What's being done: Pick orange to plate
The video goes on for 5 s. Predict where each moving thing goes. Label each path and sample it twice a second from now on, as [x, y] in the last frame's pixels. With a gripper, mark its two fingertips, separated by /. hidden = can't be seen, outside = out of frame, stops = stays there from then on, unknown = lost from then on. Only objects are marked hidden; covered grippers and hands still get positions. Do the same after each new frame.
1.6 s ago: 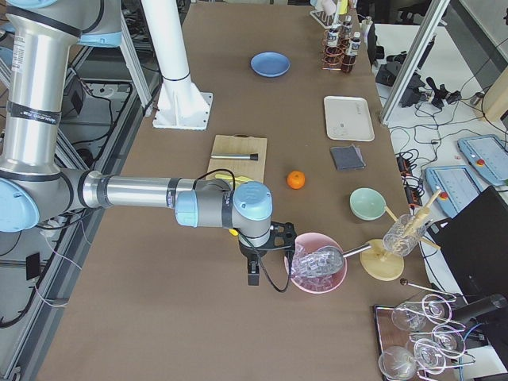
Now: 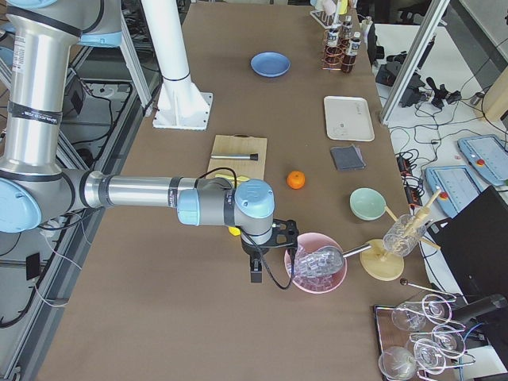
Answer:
blue plate: [270, 64] [270, 64] [270, 64] [270, 64] [270, 64] [270, 65] [270, 66] [270, 67] [274, 75] [284, 93] [289, 102]
robot's left gripper: outside outside outside [288, 12]/[285, 17] [278, 36]/[276, 41] [271, 48]/[270, 52] [271, 51]/[270, 54] [271, 54]/[271, 54] [275, 56]/[275, 56] [283, 79]/[283, 79] [289, 93]/[289, 93]
robot's right gripper: [257, 249]/[257, 278] [257, 249]/[257, 278] [268, 239]/[272, 266] [275, 223]/[279, 249] [277, 209]/[280, 234] [277, 208]/[280, 232] stops

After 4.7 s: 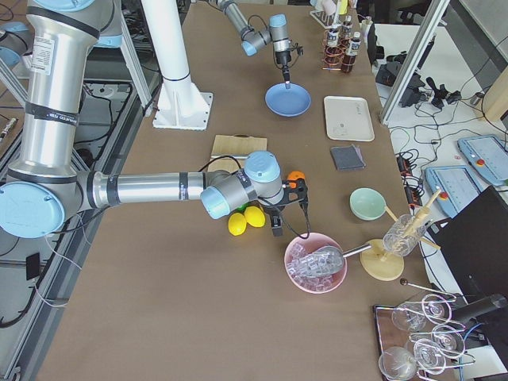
blue plate: [288, 99] [289, 103] [291, 107] [292, 111] stops
robot's left gripper: [285, 85]/[285, 85] [289, 94]/[289, 95] [290, 84]/[291, 86] [291, 43]/[290, 47] [291, 7]/[288, 12] outside outside stops
robot's right gripper: [277, 207]/[280, 231] [281, 204]/[284, 228] [282, 203]/[286, 227] [282, 203]/[286, 227] [282, 203]/[286, 227] [282, 204]/[286, 228] [295, 188]/[297, 209] [301, 167]/[303, 185] [297, 167]/[299, 184] [295, 172]/[297, 189] [293, 173]/[295, 190]

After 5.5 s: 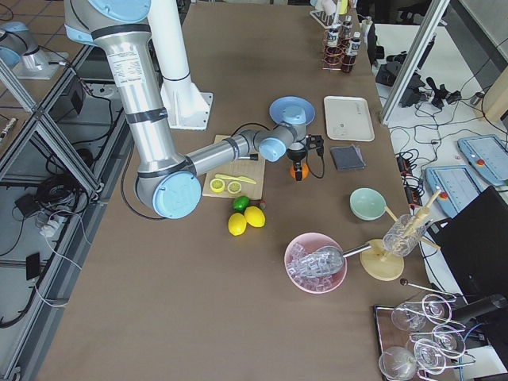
orange: [299, 171] [297, 150] [295, 129] [293, 109] stops
robot's right gripper: [297, 166]/[298, 179] [301, 122]/[298, 134] [297, 103]/[292, 113] [294, 104]/[288, 113] [291, 108]/[286, 116] [292, 107]/[287, 116] [306, 104]/[301, 117] [312, 141]/[312, 158] [306, 198]/[313, 221] [281, 247]/[287, 275] [261, 274]/[263, 304]

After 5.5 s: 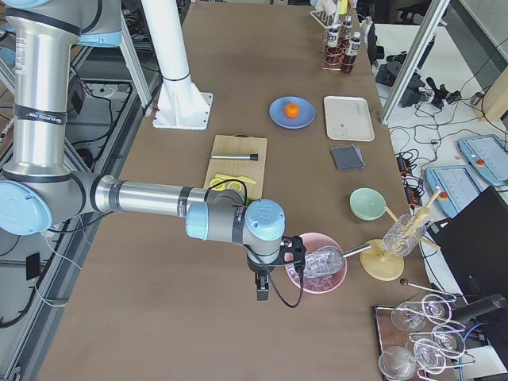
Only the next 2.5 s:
robot's right gripper: [260, 263]/[261, 293] [261, 260]/[262, 289] [261, 255]/[263, 284] [262, 252]/[264, 282] [263, 250]/[265, 280] [263, 249]/[266, 278]

